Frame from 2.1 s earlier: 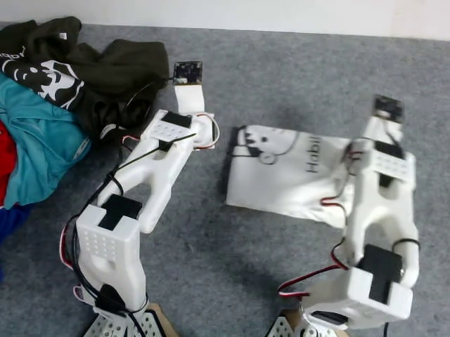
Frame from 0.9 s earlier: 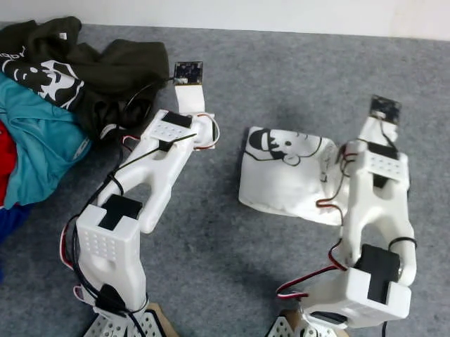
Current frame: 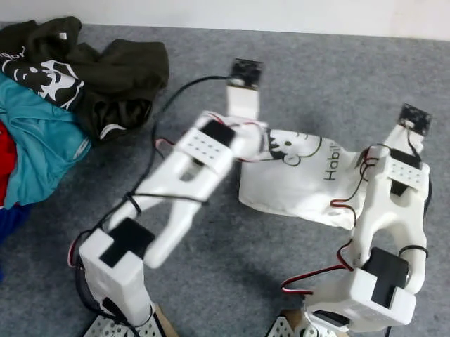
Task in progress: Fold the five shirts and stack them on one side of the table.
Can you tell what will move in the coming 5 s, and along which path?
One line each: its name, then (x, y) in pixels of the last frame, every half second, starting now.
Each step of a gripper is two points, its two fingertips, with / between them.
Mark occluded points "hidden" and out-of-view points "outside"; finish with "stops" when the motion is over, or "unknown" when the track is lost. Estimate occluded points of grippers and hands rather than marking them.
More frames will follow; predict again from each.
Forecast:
white printed shirt: (311, 180) (311, 180) (292, 174) (272, 168) (258, 164) (266, 168) (270, 171) (267, 171) (294, 176) (363, 189) (432, 202)
left gripper: (243, 153)/(249, 154) (267, 190)/(272, 193) (243, 178)/(248, 181) (219, 167)/(224, 168) (202, 160)/(207, 161) (214, 173)/(219, 175) (220, 177)/(227, 180) (203, 154)/(216, 156) (179, 130)/(196, 130) (178, 135)/(194, 134) (176, 140)/(191, 138)
right gripper: (370, 175)/(375, 177) (366, 173)/(378, 178) (351, 171)/(372, 177) (335, 170)/(366, 177) (319, 168)/(358, 176) (304, 166)/(342, 170) (296, 167)/(327, 168) (301, 169)/(316, 170) (330, 172)/(336, 174) (387, 179)/(392, 183) (443, 187)/(448, 192)

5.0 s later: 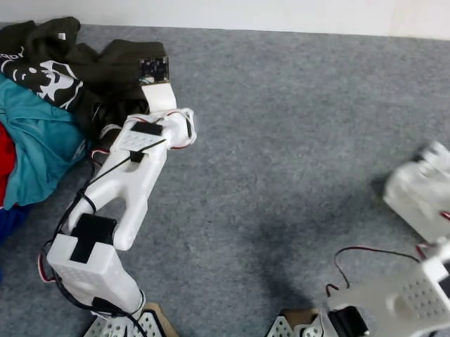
white printed shirt: (432, 202) (445, 253) (445, 253) (444, 254) stops
left gripper: (176, 140)/(191, 138) (182, 144)/(198, 143) (182, 144)/(198, 143) (182, 144)/(198, 143) (182, 144)/(198, 143) (181, 144)/(196, 143) (110, 121)/(125, 113) (100, 119)/(116, 110) (111, 121)/(129, 115) (125, 121)/(143, 117) (140, 120)/(158, 119)
right gripper: (443, 187)/(448, 192) outside outside outside outside outside (380, 163)/(406, 178) (318, 172)/(336, 179) (271, 179)/(284, 179) stops

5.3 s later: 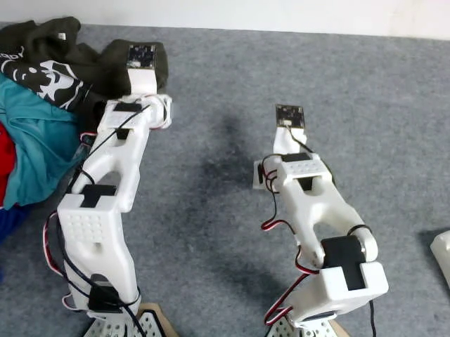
dark olive printed shirt: (87, 75) (87, 75) (124, 69) (197, 105) (151, 132) (153, 135) stops
left gripper: (148, 120)/(167, 120) (155, 112)/(160, 112) (193, 79)/(198, 80) (149, 1)/(159, 2) (106, 37)/(124, 35) (115, 48)/(190, 34) (91, 67)/(166, 51) (81, 119)/(131, 109) (73, 164)/(107, 152) (81, 175)/(112, 165) (87, 184)/(117, 176)

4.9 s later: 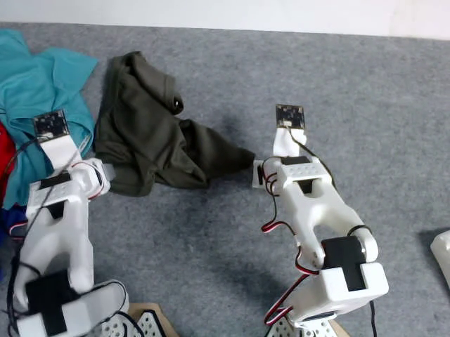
dark olive printed shirt: (155, 136) (155, 136) (155, 135) (149, 128) (130, 114) (114, 121) (115, 139) (108, 142) (109, 141) (124, 137) (143, 131)
left gripper: (86, 183)/(116, 175) (91, 185)/(111, 179) (100, 177)/(106, 175) (88, 146)/(94, 144) (38, 93)/(45, 91) (0, 95)/(6, 91) (20, 171)/(25, 166) (37, 192)/(41, 187) (38, 193)/(42, 188) stops
right gripper: (271, 178)/(284, 178) (271, 178)/(284, 178) (271, 178)/(284, 178) (271, 178)/(284, 178) (271, 178)/(284, 178) (269, 178)/(282, 178) (225, 184)/(250, 179) (202, 192)/(218, 185) (231, 165)/(240, 162) (273, 114)/(279, 113) (284, 56)/(294, 55)

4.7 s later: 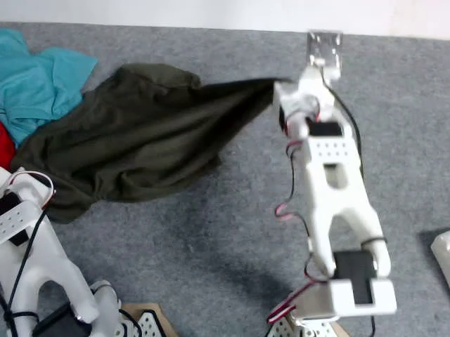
dark olive printed shirt: (134, 134) (146, 131) (154, 130) (156, 130) (156, 130) (156, 130) (156, 130) (156, 130) (156, 129) (159, 128) (166, 127)
left gripper: (39, 194)/(43, 189) (45, 196)/(48, 191) (49, 197)/(52, 192) (49, 197)/(52, 192) (49, 197)/(52, 192) (50, 198)/(54, 193) (51, 198)/(55, 193) (51, 198)/(55, 193) (51, 198)/(55, 193) (48, 190)/(52, 185) (41, 170)/(45, 165)
right gripper: (294, 86)/(300, 86) (271, 58)/(288, 56) (258, 79)/(284, 76) (250, 105)/(273, 102) (237, 125)/(257, 121) (227, 140)/(247, 136) (217, 155)/(237, 151) (220, 160)/(234, 157) (228, 159)/(236, 157) (240, 158)/(246, 157) (262, 159)/(267, 157)

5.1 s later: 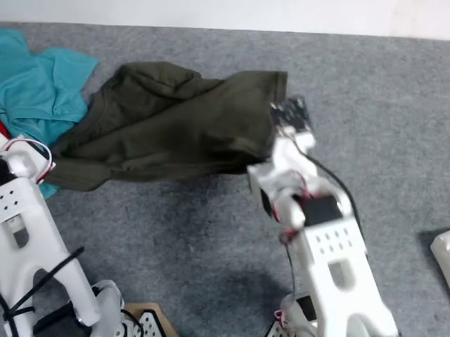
dark olive printed shirt: (167, 126) (162, 118) (162, 163) (158, 170) (154, 178) (161, 154) (169, 123) (179, 102) (186, 84) (189, 100) (191, 116)
left gripper: (39, 166)/(44, 161) (0, 124)/(4, 119) outside outside outside (0, 34)/(4, 30) (19, 4)/(26, 1) (62, 1)/(69, 0) (77, 2)/(84, 0) (94, 38)/(99, 34) (110, 73)/(114, 69)
right gripper: (266, 159)/(271, 157) (286, 145)/(300, 145) (326, 138)/(345, 138) (322, 136)/(342, 137) (319, 134)/(339, 136) (314, 87)/(329, 87) (307, 46)/(319, 44) (295, 20)/(304, 18) (296, 1)/(305, 1) (300, 39)/(308, 39) (304, 77)/(310, 77)

